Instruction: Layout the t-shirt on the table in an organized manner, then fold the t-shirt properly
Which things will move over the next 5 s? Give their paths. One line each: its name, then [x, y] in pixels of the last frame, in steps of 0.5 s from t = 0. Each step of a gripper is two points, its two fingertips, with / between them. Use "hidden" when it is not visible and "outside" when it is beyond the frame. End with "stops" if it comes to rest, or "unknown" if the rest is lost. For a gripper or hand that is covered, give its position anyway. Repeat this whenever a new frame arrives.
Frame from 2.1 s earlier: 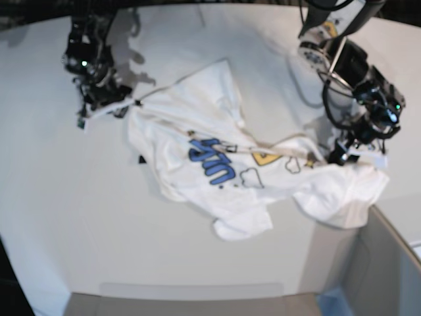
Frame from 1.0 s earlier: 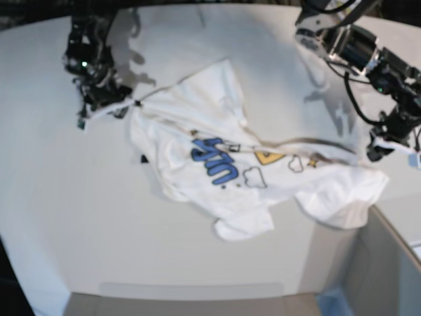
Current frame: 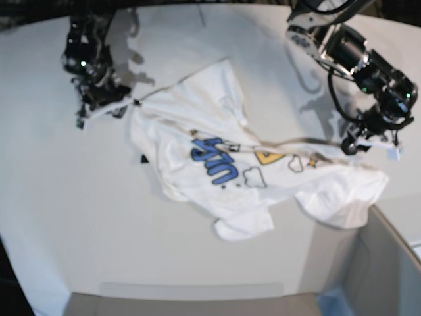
white printed t-shirt: [245, 160] [245, 160] [245, 160] [245, 160] [245, 160] [248, 159] [270, 145] [275, 140] [273, 136] stops
robot's left gripper: [346, 148]/[340, 154] [339, 157]/[331, 165] [346, 151]/[338, 160] [343, 154]/[333, 161] [325, 164]/[317, 169] [332, 179]/[332, 179] [375, 188]/[374, 188] [365, 184]/[364, 184] [360, 172]/[359, 172] [356, 163]/[355, 163] [355, 157]/[354, 157]
robot's right gripper: [117, 114]/[109, 109] [115, 114]/[107, 110] [114, 114]/[105, 110] [113, 114]/[104, 110] [113, 114]/[104, 109] [113, 114]/[104, 109] [114, 115]/[105, 111] [159, 121]/[148, 122] [192, 94]/[182, 98] [204, 77]/[196, 81] [205, 77]/[196, 81]

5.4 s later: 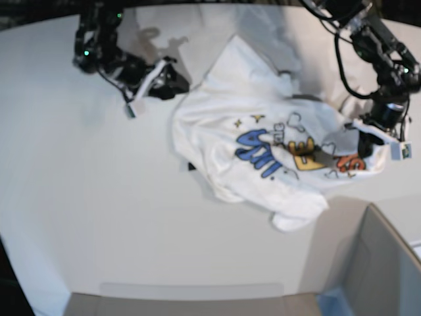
white printed t-shirt: [273, 136] [272, 137] [271, 138] [262, 167] [250, 192] [248, 214] [247, 236] [258, 197] [269, 159] [275, 151] [249, 162]
robot's left gripper: [355, 155]/[354, 155] [354, 155]/[353, 155] [354, 152]/[353, 152] [380, 187]/[379, 187] [377, 201]/[376, 201] [345, 250]/[345, 251] [396, 246]/[395, 246] outside outside outside [362, 231]/[362, 231]
robot's right gripper: [182, 89]/[169, 93] [214, 106]/[202, 107] [217, 111]/[216, 111] [166, 180]/[164, 180] [114, 226]/[113, 226] [100, 265]/[99, 264] [93, 297]/[91, 297] [92, 279]/[90, 280] [90, 248]/[88, 249] [129, 266]/[126, 266] [133, 257]/[131, 257]

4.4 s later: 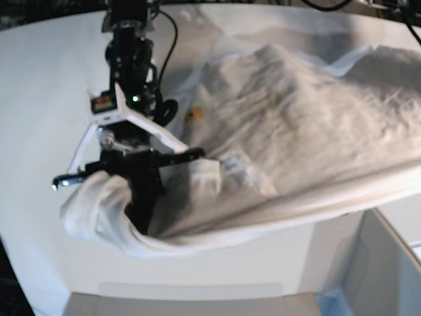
white printed t-shirt: [280, 148] [254, 160] [229, 172] [224, 174] stops
robot's left gripper: outside [384, 226]/[384, 226] [321, 235]/[315, 240] [321, 226]/[307, 233] [335, 196]/[322, 200] [349, 171]/[334, 173] [349, 156]/[336, 157] [348, 156]/[335, 157] [348, 156]/[335, 157] [348, 157]/[335, 159] [349, 163]/[336, 164]
robot's right gripper: [115, 247]/[112, 247] [140, 254]/[138, 255] [126, 258]/[119, 259] [139, 259]/[113, 261] [138, 221]/[111, 223] [150, 204]/[123, 206] [115, 150]/[97, 146] [141, 119]/[129, 110] [153, 122]/[146, 105] [135, 115]/[122, 100] [154, 125]/[140, 112]

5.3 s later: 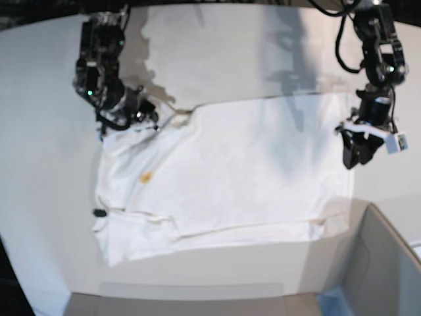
white printed t-shirt: [224, 174] [220, 170] [216, 165] [215, 164] [214, 163] [213, 162] [213, 162] [213, 163] [214, 170] [231, 197] [251, 197]
robot's left gripper: [349, 163]/[336, 164] [349, 161]/[335, 163] [330, 142]/[317, 144] [356, 124]/[346, 131] [354, 109]/[345, 116] [357, 105]/[348, 112] [338, 100]/[327, 105] [318, 109]/[313, 111] [322, 120]/[321, 120] [381, 173]/[380, 173] outside
robot's right gripper: [150, 119]/[146, 114] [131, 96]/[131, 95] [102, 79]/[102, 79] [96, 79]/[96, 78] [94, 79]/[93, 79] [92, 80]/[91, 79] [92, 80]/[92, 80] [93, 82]/[92, 81] [93, 111]/[92, 111] [88, 196]/[87, 196] [52, 271]/[50, 270]

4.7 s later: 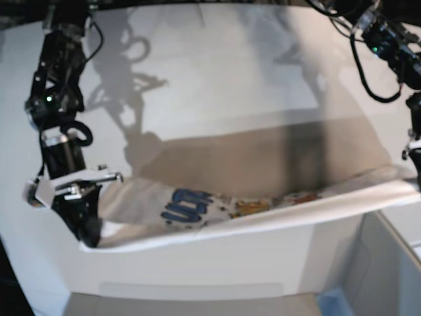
white printed t-shirt: [240, 209] [259, 189] [253, 155] [227, 160] [197, 176] [197, 176] [197, 176] [197, 176] [197, 176] [197, 176] [195, 170]
robot's left gripper: [417, 192]/[416, 192] outside outside [374, 247]/[374, 247] [335, 223]/[326, 233] [348, 214]/[337, 221] [355, 178]/[344, 182] [358, 147]/[347, 150] [358, 145]/[346, 148] [358, 146]/[346, 149] [358, 150]/[347, 153]
robot's right gripper: [84, 238]/[83, 238] [20, 272]/[19, 272] [36, 295]/[35, 294] [87, 263]/[86, 263] [100, 262]/[83, 259] [103, 240]/[85, 238] [128, 197]/[108, 196] [136, 139]/[116, 137] [112, 94]/[98, 86] [120, 98]/[108, 89] [130, 96]/[129, 95]

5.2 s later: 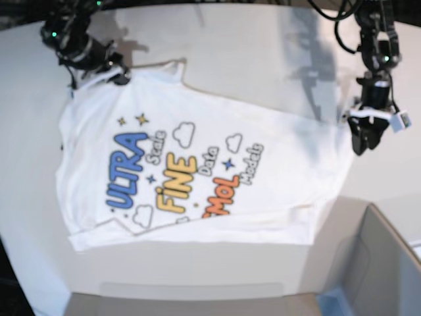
white printed t-shirt: [193, 165] [195, 171] [195, 177] [195, 178] stops
robot's left gripper: [359, 150]/[347, 153] [347, 149]/[335, 151] [344, 147]/[332, 149] [331, 144]/[319, 145] [331, 144]/[318, 145] [331, 144]/[318, 145] [331, 144]/[318, 145] [332, 151]/[320, 153] [328, 145]/[316, 147] [351, 131]/[338, 133] [347, 127]/[335, 130]
robot's right gripper: [125, 83]/[124, 83] [106, 131]/[105, 131] [117, 161]/[115, 161] [122, 157]/[110, 160] [136, 119]/[123, 122] [124, 130]/[112, 130] [123, 132]/[119, 132] [114, 158]/[113, 158] [116, 173]/[114, 173] [118, 163]/[117, 163] [118, 163]/[117, 163]

